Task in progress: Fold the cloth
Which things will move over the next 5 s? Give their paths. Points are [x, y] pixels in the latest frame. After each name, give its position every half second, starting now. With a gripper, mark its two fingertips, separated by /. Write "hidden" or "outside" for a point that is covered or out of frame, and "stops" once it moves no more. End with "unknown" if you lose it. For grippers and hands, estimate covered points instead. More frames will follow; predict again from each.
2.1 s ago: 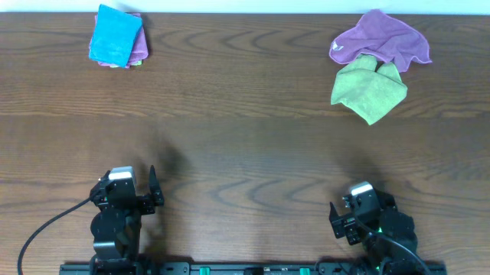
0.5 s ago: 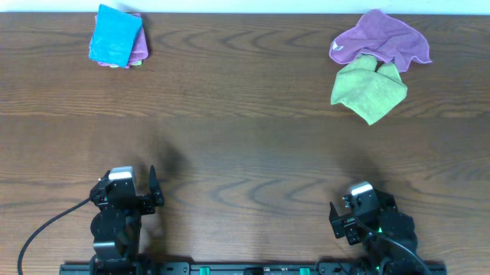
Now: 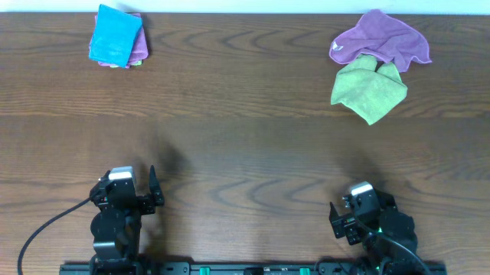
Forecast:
robot's right gripper: [332, 204]/[369, 190] [332, 204]/[369, 190] [306, 191]/[340, 164] [348, 146]/[381, 152] [371, 77]/[399, 97] [346, 77]/[372, 94] [372, 82]/[406, 94] [352, 105]/[384, 110] [345, 109]/[376, 111] [350, 113]/[381, 110] [368, 111]/[371, 111]

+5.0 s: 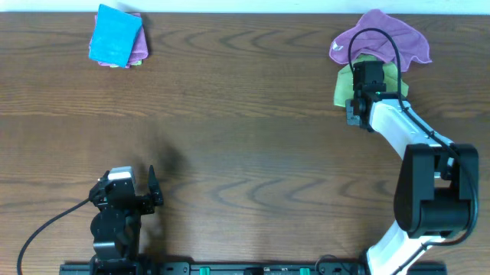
green cloth: [371, 87] [357, 90] [315, 99] [274, 108] [281, 114] [287, 120] [291, 123] [288, 116] [282, 111] [274, 110] [252, 121]
robot's right gripper: [368, 111]/[371, 111] [340, 88]/[340, 88] [256, 50]/[256, 50] [317, 79]/[336, 75] [308, 102]/[340, 97] [294, 136]/[316, 125] [297, 142]/[312, 131] [301, 122]/[301, 122] [285, 74]/[285, 74] [262, 51]/[262, 51] [221, 96]/[221, 96]

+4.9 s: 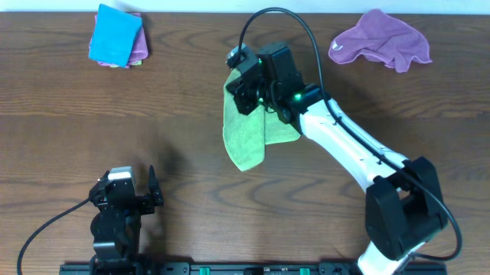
green cloth: [256, 118] [237, 131] stops
robot's left gripper: [111, 171]/[151, 168] [111, 171]/[151, 168] [111, 171]/[151, 168] [111, 171]/[151, 168] [121, 164]/[161, 165] [131, 147]/[172, 157] [169, 105]/[202, 120] [209, 56]/[233, 83] [217, 70]/[235, 100] [230, 83]/[240, 104] [237, 92]/[239, 97]
robot's right gripper: [225, 91]/[225, 91] [194, 139]/[214, 117] [231, 121]/[255, 103] [295, 119]/[323, 112] [313, 107]/[353, 97] [324, 118]/[369, 106] [329, 108]/[375, 96] [347, 97]/[396, 91] [349, 101]/[397, 95] [349, 105]/[397, 99] [349, 105]/[397, 99]

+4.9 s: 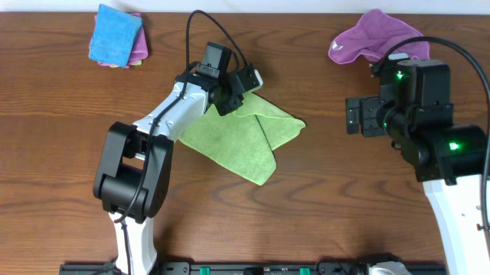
green cloth: [237, 130] [237, 130] [237, 130] [237, 130] [237, 130] [237, 130] [237, 130] [237, 130] [236, 133] [234, 137] [236, 142]
robot's left gripper: [237, 91]/[240, 98] [238, 94]/[238, 95] [238, 86]/[245, 100] [243, 90]/[243, 90] [232, 79]/[248, 102] [194, 91]/[221, 105] [195, 124]/[221, 135] [191, 122]/[217, 133] [183, 122]/[211, 132] [182, 132]/[210, 141] [182, 160]/[212, 166]
robot's right gripper: [349, 105]/[397, 99] [349, 105]/[397, 99] [349, 105]/[397, 99] [349, 105]/[397, 99] [344, 106]/[391, 99] [329, 111]/[329, 111] [303, 134]/[303, 134] [289, 134]/[289, 134] [282, 130]/[282, 130] [284, 130]/[284, 130] [290, 120]/[290, 120]

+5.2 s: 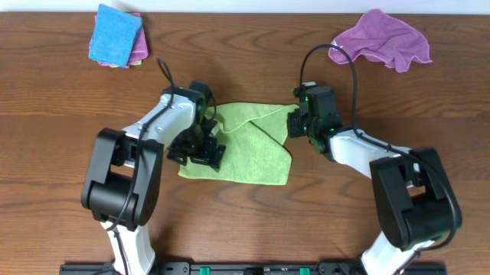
robot's left gripper: [189, 165]/[219, 172] [183, 165]/[213, 175] [184, 158]/[214, 168] [184, 155]/[214, 166] [184, 155]/[214, 166] [182, 154]/[212, 165] [169, 153]/[200, 165] [162, 151]/[193, 163] [171, 101]/[206, 113] [182, 95]/[214, 109] [167, 104]/[199, 109]
robot's right gripper: [294, 114]/[294, 114] [299, 104]/[299, 104] [296, 97]/[296, 97] [288, 112]/[288, 112] [287, 110]/[287, 110] [292, 103]/[292, 103] [303, 95]/[303, 95] [313, 80]/[313, 80] [314, 67]/[314, 67] [303, 131]/[303, 131] [271, 161]/[271, 161]

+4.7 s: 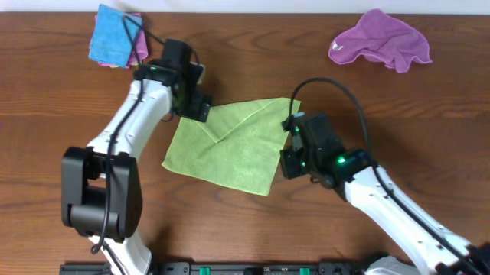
green cloth: [233, 145] [233, 145] [245, 145] [256, 145] [263, 145] stops
robot's left gripper: [174, 102]/[205, 112] [169, 105]/[200, 109] [169, 105]/[201, 109] [169, 105]/[201, 110] [186, 104]/[216, 109] [210, 128]/[234, 130] [223, 130]/[250, 149] [220, 136]/[243, 152] [236, 136]/[257, 153] [238, 140]/[254, 153] [238, 134]/[253, 146]
robot's right gripper: [285, 156]/[285, 156] [268, 162]/[268, 162] [276, 163]/[276, 163] [301, 149]/[301, 149] [281, 132]/[307, 128] [377, 103]/[422, 109] [371, 132]/[412, 139] [381, 130]/[422, 139] [390, 131]/[430, 142] stops

